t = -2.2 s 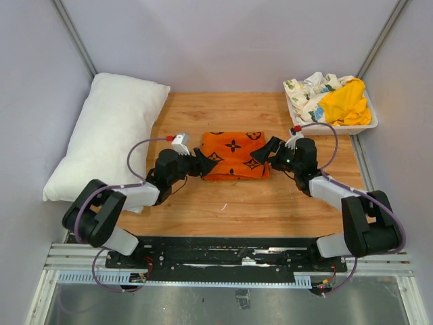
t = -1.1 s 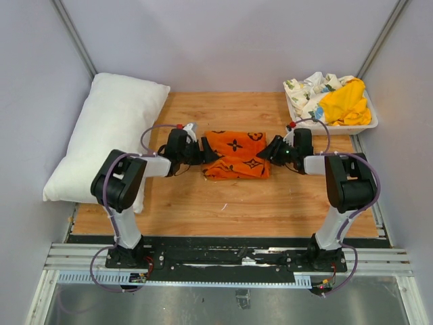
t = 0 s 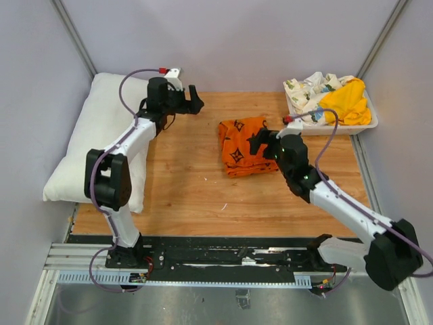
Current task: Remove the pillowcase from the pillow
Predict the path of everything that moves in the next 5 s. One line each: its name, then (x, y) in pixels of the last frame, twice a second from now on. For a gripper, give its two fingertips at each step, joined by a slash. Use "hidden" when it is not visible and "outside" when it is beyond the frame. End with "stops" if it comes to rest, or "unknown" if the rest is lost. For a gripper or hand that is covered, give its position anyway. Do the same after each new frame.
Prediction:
robot's left gripper: (187, 102)/(205, 104) (184, 134)/(201, 134) (186, 133)/(203, 133) (186, 135)/(202, 134) stops
robot's right gripper: (251, 139)/(274, 140) (225, 121)/(237, 118) (223, 134)/(231, 131) (226, 135)/(229, 134) (224, 142)/(232, 139) (218, 146)/(230, 139) (222, 154)/(231, 148) (220, 166)/(228, 159) (224, 163)/(227, 160) (227, 158)/(229, 156) (234, 178)/(240, 173)

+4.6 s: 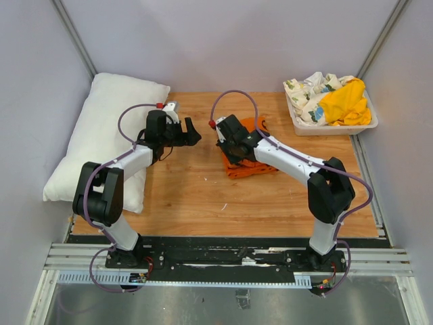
orange patterned pillowcase: (246, 148) (243, 151) (246, 152) (246, 152) (247, 151) (253, 139) (256, 132) (255, 130) (255, 130) (258, 135) (258, 130)
robot's right gripper: (231, 159)/(232, 159) (226, 181)/(242, 171) (226, 129)/(244, 124) (224, 141)/(244, 134) (227, 142)/(246, 135) (243, 126)/(262, 121) (245, 110)/(263, 106) (249, 101)/(270, 100) (234, 147)/(251, 146) (245, 152)/(262, 150) (244, 141)/(262, 142)

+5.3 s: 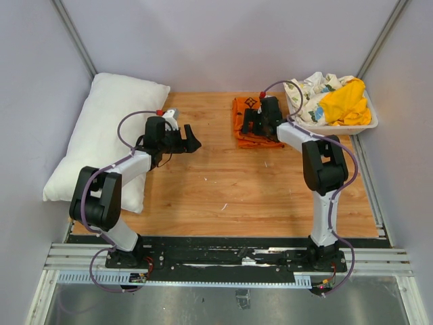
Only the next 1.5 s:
robot's left gripper: (185, 144)/(201, 144) (184, 145)/(200, 145) (177, 125)/(195, 126) (147, 116)/(168, 112)
robot's right gripper: (243, 131)/(261, 133) (246, 133)/(265, 134) (251, 122)/(271, 119) (265, 151)/(286, 149)

